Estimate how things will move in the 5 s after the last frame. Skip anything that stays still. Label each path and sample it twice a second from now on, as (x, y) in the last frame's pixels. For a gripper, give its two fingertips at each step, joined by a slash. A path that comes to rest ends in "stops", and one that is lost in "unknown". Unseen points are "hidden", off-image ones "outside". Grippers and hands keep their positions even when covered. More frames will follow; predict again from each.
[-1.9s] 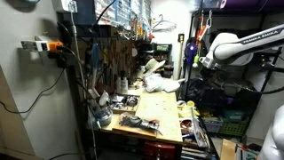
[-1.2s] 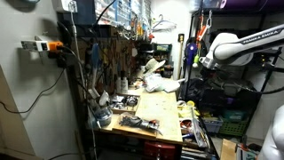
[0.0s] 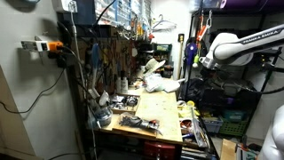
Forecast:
gripper: (199, 90)/(195, 94) (198, 72)/(194, 77) (202, 47)/(199, 52) (201, 49)/(198, 54) (191, 34)/(189, 36) (178, 18)/(175, 17) (168, 20)/(163, 18) (168, 19)/(162, 18) (159, 24)/(153, 21) (155, 24)/(147, 17) (152, 30)/(143, 23)

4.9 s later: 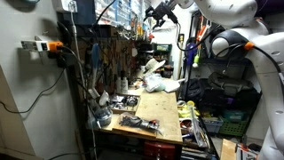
gripper: (153, 29)/(144, 22) (149, 32)/(140, 24) (147, 33)/(138, 24) (147, 33)/(139, 24) (146, 34)/(138, 25) (146, 35)/(138, 27) (144, 35)/(139, 30) (142, 33)/(141, 33) (142, 33)/(142, 33) (146, 35)/(142, 32) (151, 35)/(142, 31)

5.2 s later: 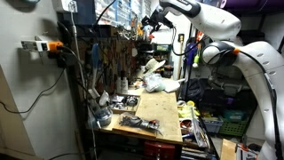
gripper: (150, 34)/(142, 30) (147, 30)/(139, 26) (146, 30)/(139, 24) (145, 32)/(138, 26) (142, 32)/(138, 29) (141, 31)/(139, 30) (141, 31)/(140, 29) (145, 30)/(143, 28) (145, 31)/(143, 30) (143, 30)/(142, 30) (144, 31)/(140, 28)

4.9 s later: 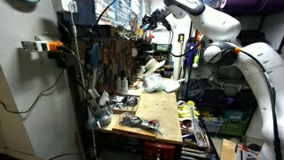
small orange-handled screwdriver: (139, 30) (139, 30) (139, 30) (139, 30) (139, 30) (139, 30) (139, 30) (140, 30) (140, 29) (142, 29) (149, 35)
gripper: (144, 31)/(140, 28) (143, 31)/(140, 27) (142, 29)/(138, 26) (140, 29)/(138, 27) (140, 29)/(138, 27) (139, 29)/(137, 28) (138, 29)/(136, 27) (138, 29)/(138, 28) (139, 27)/(138, 26) (142, 26)/(141, 26) (148, 34)/(147, 33)

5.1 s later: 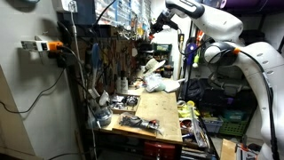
small orange-handled screwdriver: (150, 37) (160, 46) (161, 57) (160, 68) (160, 78) (159, 80) (159, 88) (161, 92) (161, 94) stops
gripper: (151, 36)/(150, 36) (160, 46)/(159, 46) (161, 62)/(160, 62) (161, 75)/(160, 75) (161, 77)/(160, 77) (160, 79)/(159, 79) (161, 88)/(160, 88) (162, 92)/(161, 92) (162, 95)/(161, 94) (162, 96)/(161, 96) (165, 96)/(159, 94)

